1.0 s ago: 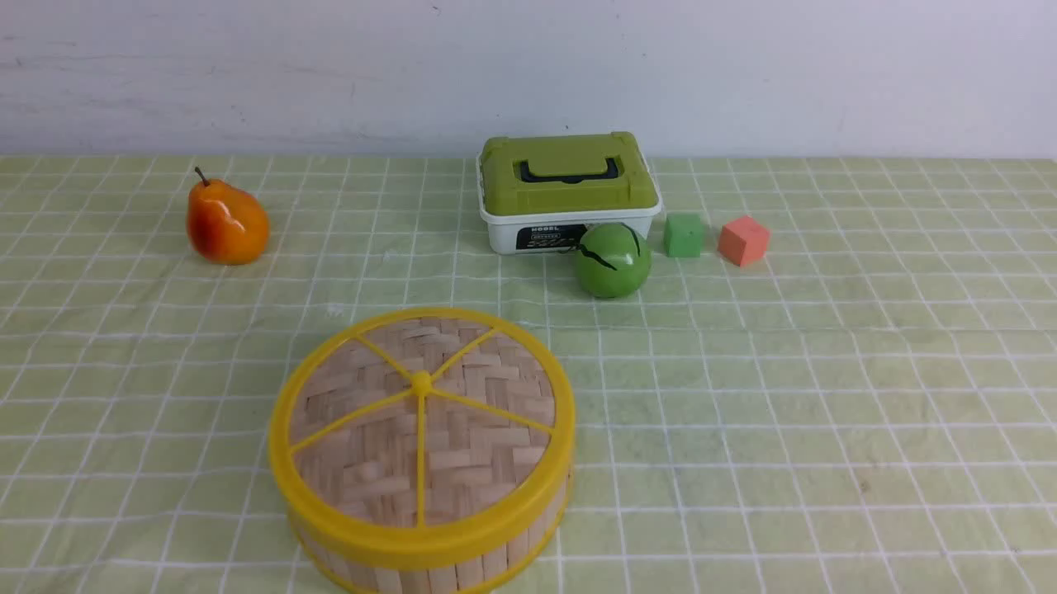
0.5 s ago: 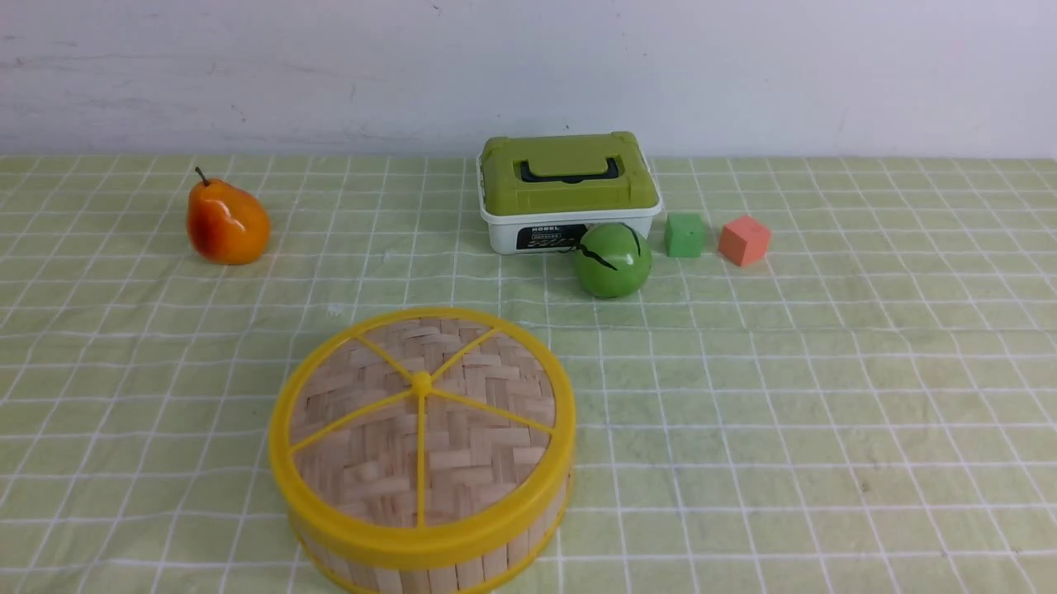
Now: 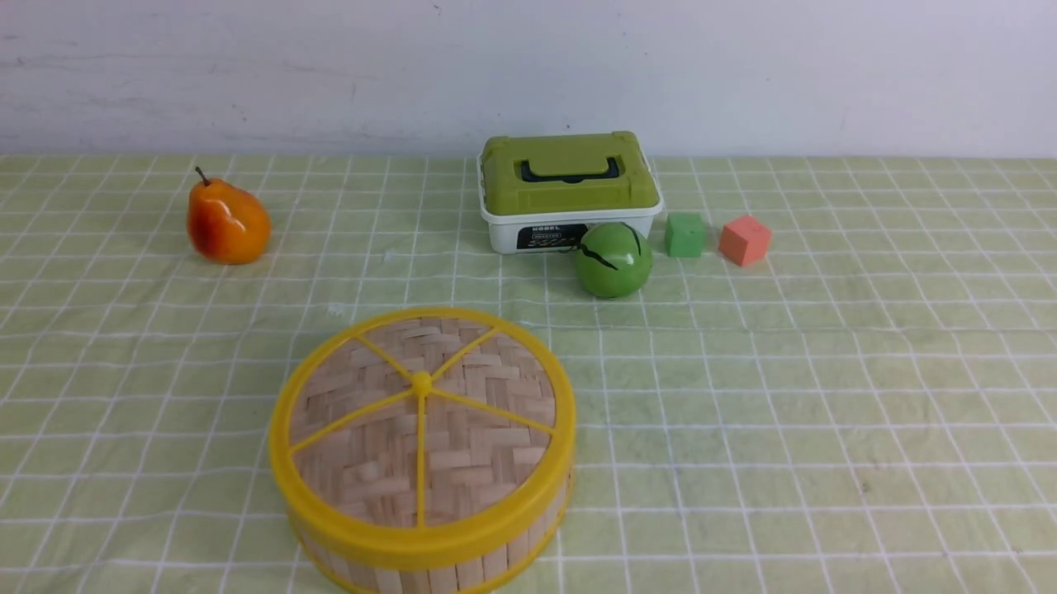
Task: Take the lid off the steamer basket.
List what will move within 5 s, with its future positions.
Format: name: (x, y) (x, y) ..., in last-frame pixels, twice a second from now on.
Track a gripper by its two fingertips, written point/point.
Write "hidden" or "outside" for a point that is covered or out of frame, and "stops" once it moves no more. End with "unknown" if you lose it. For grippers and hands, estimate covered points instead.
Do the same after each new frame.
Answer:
robot's right gripper: outside outside outside outside outside outside outside (705, 236)/(708, 234) (414, 322)/(437, 304) (367, 403)/(425, 363) (391, 386)/(401, 379)

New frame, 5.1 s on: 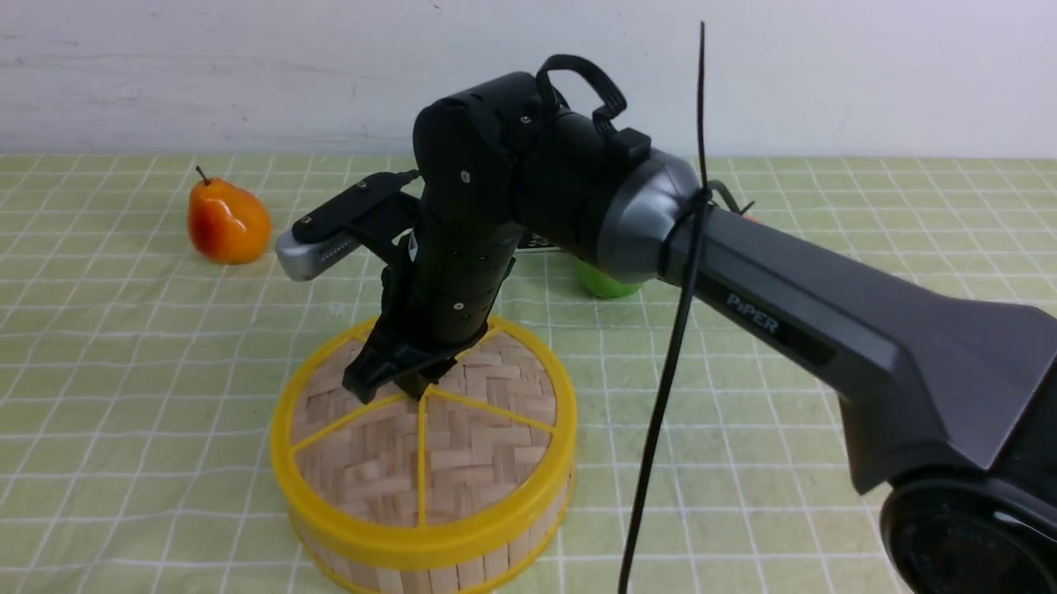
yellow-rimmed woven steamer lid: (423, 429) (474, 191) (839, 351) (786, 453) (779, 462) stops
robot's right gripper: (390, 384)/(401, 377) (449, 127)/(462, 119) (794, 284)/(807, 279) (758, 409)/(771, 407) (807, 305)/(865, 295) outside outside outside outside outside outside

